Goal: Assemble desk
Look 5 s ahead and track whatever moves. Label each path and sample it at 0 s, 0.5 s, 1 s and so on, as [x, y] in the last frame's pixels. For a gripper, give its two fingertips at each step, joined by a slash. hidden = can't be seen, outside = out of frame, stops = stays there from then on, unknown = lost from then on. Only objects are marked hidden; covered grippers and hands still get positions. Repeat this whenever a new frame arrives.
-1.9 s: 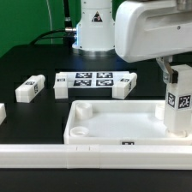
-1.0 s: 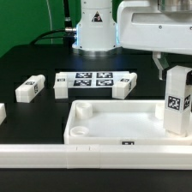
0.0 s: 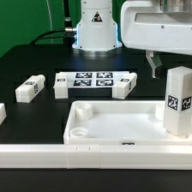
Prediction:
gripper: [165, 78]/outside [163, 81]/outside [165, 84]/outside [164, 86]/outside [174, 84]/[190, 80] [171, 83]/[190, 82] [169, 82]/[188, 84] [169, 81]/[184, 86] [161, 79]/outside [159, 81]/outside [161, 85]/outside

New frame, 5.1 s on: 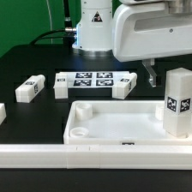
gripper: [161, 85]/outside [168, 85]/outside [171, 84]/[189, 81] [169, 83]/[189, 83] [173, 81]/[188, 85] [175, 81]/[188, 86] [164, 80]/outside [161, 84]/outside [161, 85]/outside [172, 84]/[190, 82] [171, 84]/[190, 83]

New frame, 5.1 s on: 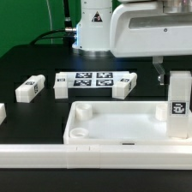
gripper: [170, 84]/[190, 83] [169, 83]/[188, 86] [171, 83]/[185, 87] [169, 82]/[190, 89] [161, 83]/outside [158, 88]/outside [162, 90]/outside [170, 89]/[189, 86] [168, 88]/[188, 87] [173, 87]/[190, 89] [179, 86]/[190, 90]

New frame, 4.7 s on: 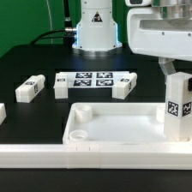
white desk leg: [179, 108] [180, 108] [180, 108] [180, 108] [180, 108] [181, 108] [181, 108] [177, 109] [165, 109] [165, 107] [163, 106]
white desk top: [128, 128] [128, 127] [128, 127] [128, 127] [128, 127] [128, 127] [129, 127] [126, 126] [119, 121] [117, 122] [114, 122]
gripper: [176, 86]/[190, 90] [179, 85]/outside [168, 85]/outside [163, 87]/outside [165, 89]/outside [168, 90]/outside [175, 89]/outside [171, 89]/[190, 89] [157, 88]/[176, 90] [144, 87]/[182, 93] [140, 71]/[179, 75]

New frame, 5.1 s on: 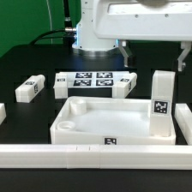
gripper: [135, 67]/[174, 70] [129, 67]/[167, 69] [130, 63]/[168, 65] [121, 54]/[155, 54] [96, 73]/[126, 76] [91, 77]/[120, 80] [94, 78]/[121, 82] [93, 77]/[119, 82] [98, 81]/[125, 83] [99, 78]/[126, 80] [101, 85]/[127, 88]

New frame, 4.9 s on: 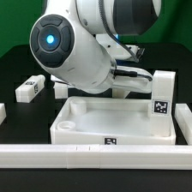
white desk leg: [125, 85] [125, 85] [122, 85] [113, 78] [104, 70] [103, 69] [103, 69] [96, 74] [87, 80] [78, 85] [67, 84]
gripper: [100, 83]/[126, 87] [104, 88]/[130, 91] [109, 88]/[126, 91] [110, 87]/[122, 88] [97, 71]/[110, 71] [95, 75]/[109, 75] [92, 60]/[108, 59] [88, 63]/[105, 61] [80, 61]/[98, 60] [66, 62]/[84, 62] [57, 58]/[75, 59]

